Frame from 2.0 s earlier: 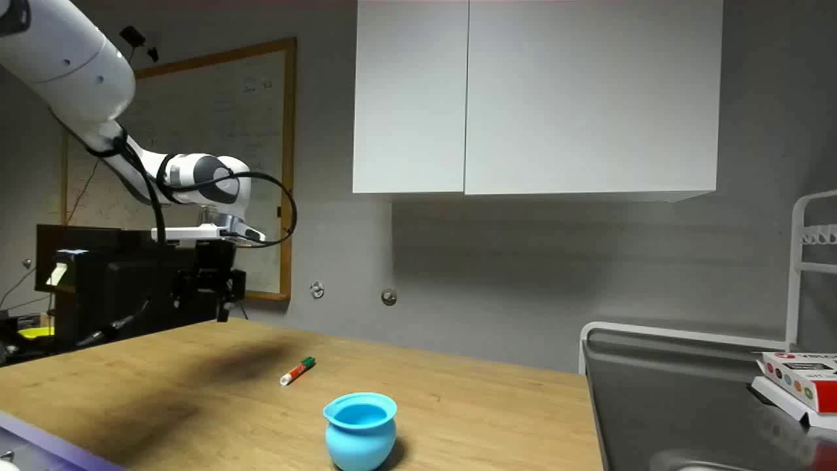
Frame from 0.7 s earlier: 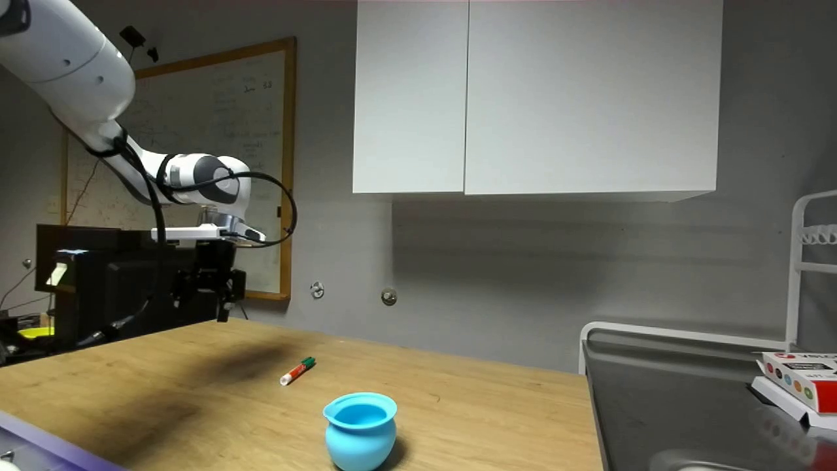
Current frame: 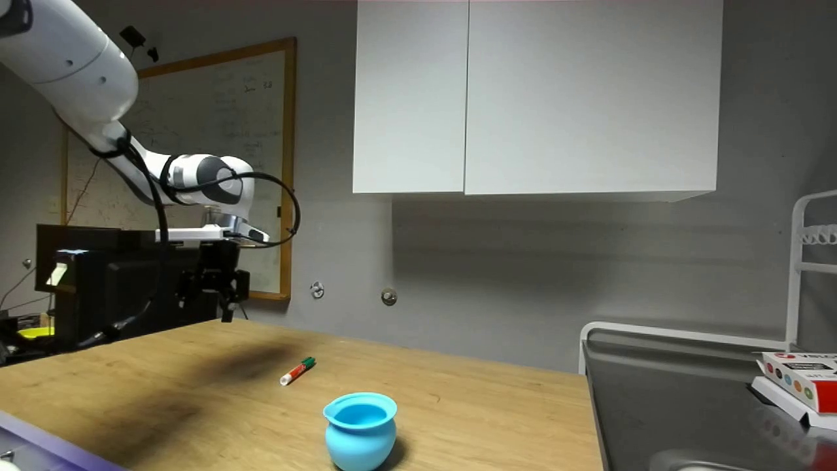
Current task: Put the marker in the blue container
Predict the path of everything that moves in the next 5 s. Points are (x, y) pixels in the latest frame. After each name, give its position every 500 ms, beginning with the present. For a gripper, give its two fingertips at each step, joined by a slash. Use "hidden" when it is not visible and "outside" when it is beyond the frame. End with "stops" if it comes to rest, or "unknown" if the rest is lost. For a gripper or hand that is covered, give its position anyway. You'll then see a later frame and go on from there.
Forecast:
red marker with green cap: (298, 372) (298, 372) (298, 372) (298, 372) (298, 372) (299, 371) (303, 366) (304, 352) (305, 338) (320, 324) (336, 310)
gripper: (226, 321)/(188, 320) (252, 320)/(216, 318) (284, 327)/(248, 326) (296, 347)/(258, 346) (307, 362)/(271, 361) (318, 377)/(287, 375) (308, 376)/(298, 376) (305, 374)/(300, 374) (307, 354)/(303, 354) (321, 324)/(316, 324) (334, 308)/(330, 309)

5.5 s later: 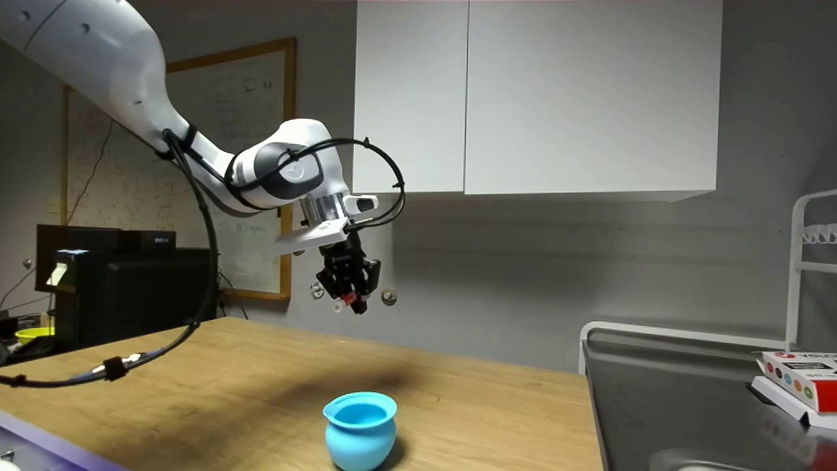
red marker with green cap: (351, 297) (375, 307) (390, 320) (393, 344) (393, 356) (398, 364) (401, 376) (404, 377) (408, 370) (403, 367) (396, 367)
gripper: (365, 313)/(360, 313) (399, 319)/(394, 320) (413, 330)/(408, 330) (413, 356)/(407, 355) (411, 371)/(406, 370) (417, 377)/(412, 376) (417, 398)/(412, 396) (422, 396)/(418, 394) (425, 388)/(421, 386) (423, 381)/(419, 379) (414, 381)/(410, 379)

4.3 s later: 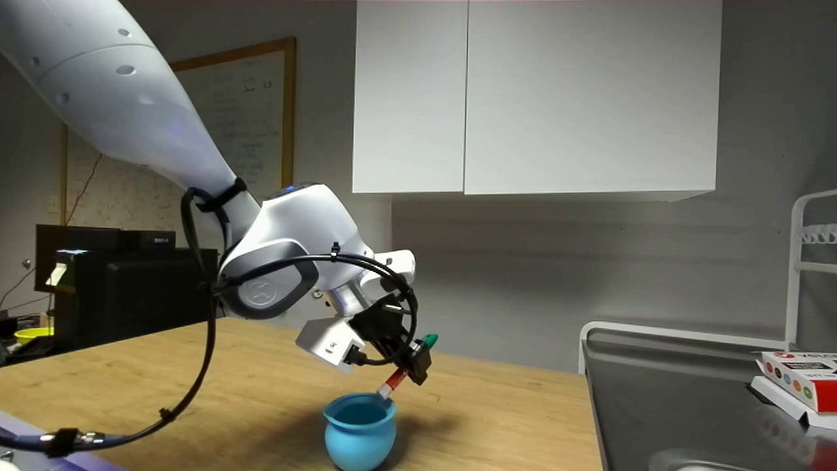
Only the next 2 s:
red marker with green cap: (407, 368) (400, 367) (393, 367) (389, 373) (388, 377)
gripper: (425, 384)/(421, 382) (418, 380)/(414, 378) (411, 385)/(407, 382) (408, 390)/(404, 388) (410, 397)/(401, 391)

